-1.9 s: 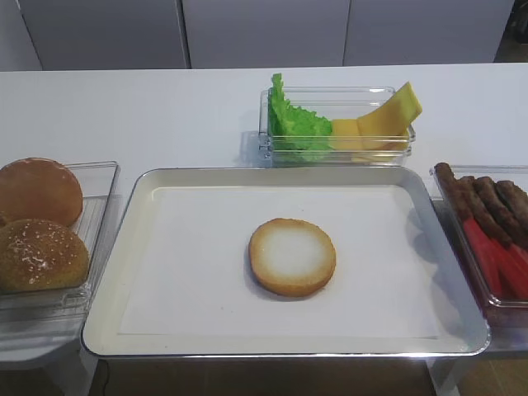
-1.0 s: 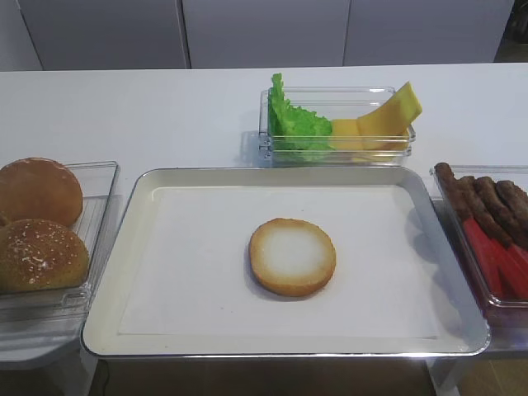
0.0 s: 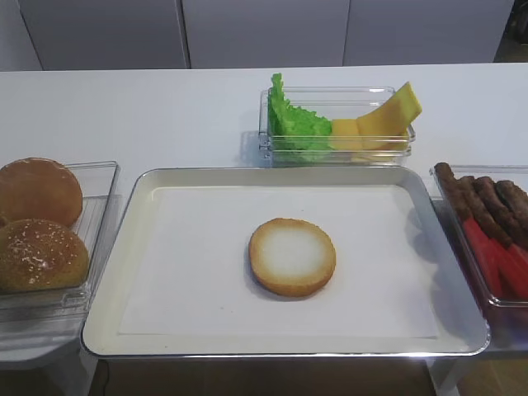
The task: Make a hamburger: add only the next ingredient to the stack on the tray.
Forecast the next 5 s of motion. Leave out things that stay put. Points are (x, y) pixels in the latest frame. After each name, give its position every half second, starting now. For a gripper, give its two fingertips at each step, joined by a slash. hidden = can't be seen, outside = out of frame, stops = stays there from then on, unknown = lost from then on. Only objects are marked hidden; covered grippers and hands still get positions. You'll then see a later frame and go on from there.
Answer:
green lettuce leaf: (283, 116) (283, 116) (283, 116) (283, 116) (283, 116) (282, 117) (286, 115) (304, 108) (322, 101) (339, 106) (337, 154)
black robot gripper: outside outside (420, 64)/(459, 75) (299, 67)/(331, 75) (258, 86)/(285, 92) (265, 93)/(278, 95) (275, 92)/(281, 93) (295, 79)/(301, 80) (315, 65)/(320, 67) (334, 67)/(339, 71) (334, 119)/(339, 124)

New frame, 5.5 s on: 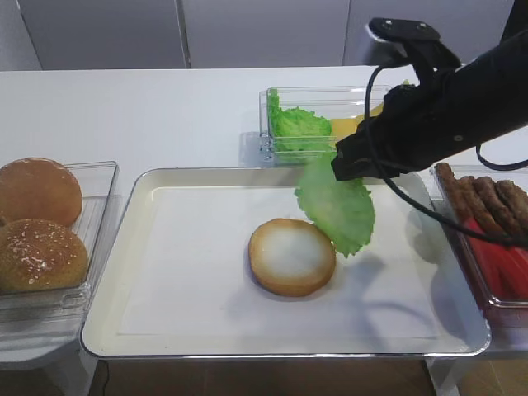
green lettuce leaf: (336, 204) (320, 215) (311, 225) (308, 236) (306, 246) (295, 257) stops
black robot gripper: (333, 172)/(338, 179) (309, 192)/(314, 199) (295, 203)/(300, 210) (289, 206)/(295, 214) (283, 208)/(289, 218) (266, 207)/(272, 220) (319, 206)/(325, 217) (447, 174)/(455, 184) outside outside outside

